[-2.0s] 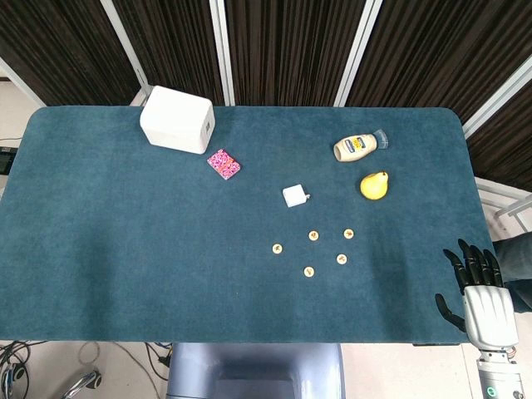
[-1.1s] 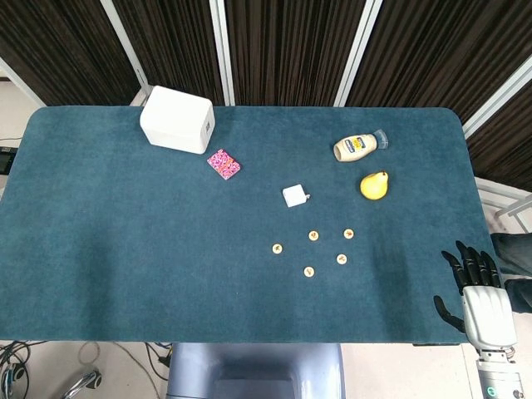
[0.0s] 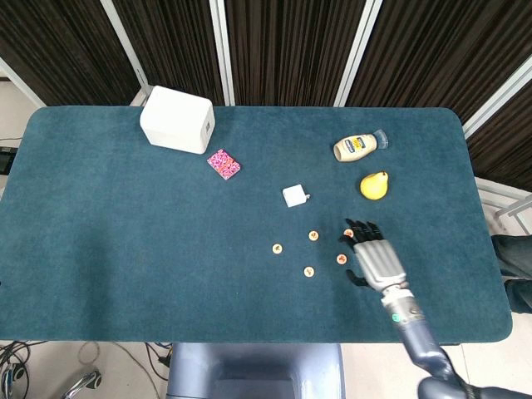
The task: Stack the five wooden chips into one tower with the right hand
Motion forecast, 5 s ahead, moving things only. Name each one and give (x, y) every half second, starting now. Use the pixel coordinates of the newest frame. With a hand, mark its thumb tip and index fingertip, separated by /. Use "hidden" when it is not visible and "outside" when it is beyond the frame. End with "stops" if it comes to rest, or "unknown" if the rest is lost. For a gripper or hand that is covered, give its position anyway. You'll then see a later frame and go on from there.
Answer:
round wooden chip: (277, 249) (277, 249) (277, 249) (277, 249) (277, 249) (277, 249) (297, 269) (306, 273) stops
right robot hand: (347, 271)/(339, 239) (299, 264)/(290, 235) (286, 260)/(278, 238) (280, 256)/(275, 241) (279, 255)/(275, 243) (278, 255)/(274, 243) (298, 275)/(294, 263) (307, 278)/(303, 266) stops

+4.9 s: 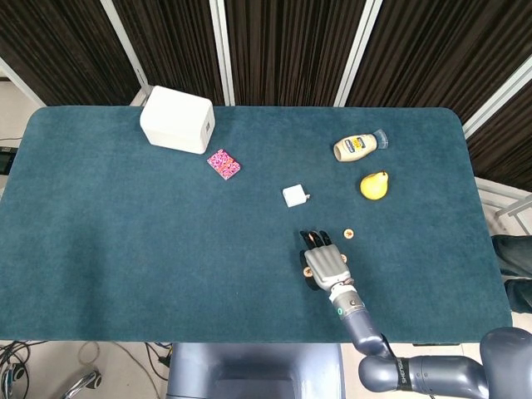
round wooden chip: (342, 259) (342, 259) (342, 259) hidden (342, 259) (342, 259) (342, 259) (342, 259) (340, 261) (339, 261) (328, 262)
right robot hand: (309, 278)/(305, 265) (310, 277)/(306, 264) (311, 276)/(306, 263) (324, 269)/(316, 246) (345, 257)/(338, 232) (344, 262)/(339, 241) (346, 264)/(342, 245) (346, 265)/(343, 251) (343, 267)/(340, 254) (342, 267)/(338, 254) (331, 268)/(328, 256)

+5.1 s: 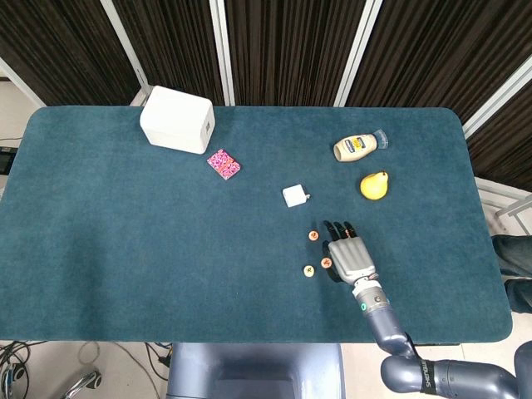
round wooden chip: (326, 263) (308, 270) stops
right robot hand: (329, 268)/(326, 256) (312, 276)/(307, 263) (313, 275)/(309, 262) (314, 276)/(309, 263) (313, 276)/(308, 264) (313, 276)/(307, 263) (314, 269)/(307, 249) (318, 244)/(310, 219) (312, 239)/(304, 219) (314, 242)/(309, 227) (316, 241)/(313, 229)

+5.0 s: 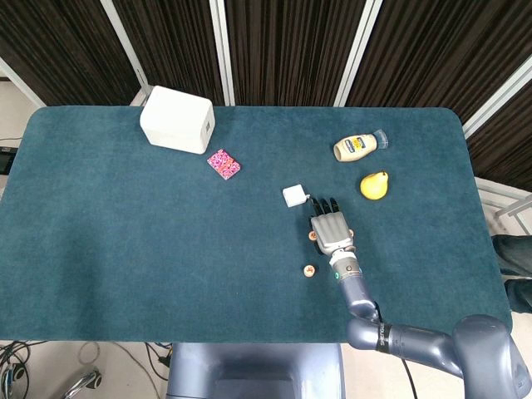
round wooden chip: (313, 235) (313, 236) (312, 237) (311, 253) (309, 268) stops
right robot hand: (316, 241)/(313, 229) (316, 242)/(313, 229) (315, 243)/(312, 230) (314, 259)/(310, 246) (313, 274)/(307, 262) (310, 277)/(304, 264) (312, 276)/(306, 263) (314, 275)/(308, 263) (314, 276)/(308, 263) (320, 273)/(313, 257) (345, 256)/(338, 234)

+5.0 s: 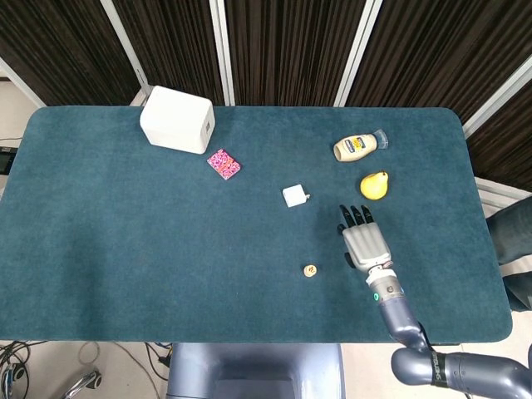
round wooden chip: hidden (348, 234) (348, 234) (348, 234) (348, 234) (348, 235) (340, 238) (312, 261) (304, 265) (309, 269) (309, 270)
right robot hand: (347, 254)/(340, 233) (350, 240)/(345, 218) (352, 240)/(348, 223) (352, 240)/(349, 227) (351, 240)/(347, 228) (349, 241)/(346, 229) (341, 244)/(338, 231) (316, 267)/(310, 254) (308, 271)/(301, 259) (313, 275)/(306, 262) (313, 276)/(307, 263)

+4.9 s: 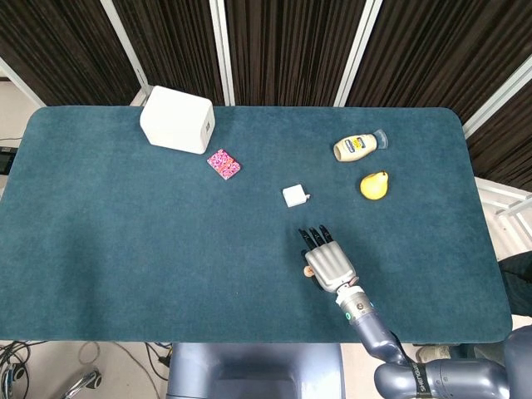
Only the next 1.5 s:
right robot hand: (313, 276)/(307, 263) (313, 276)/(307, 263) (313, 277)/(306, 262) (343, 269)/(329, 231)

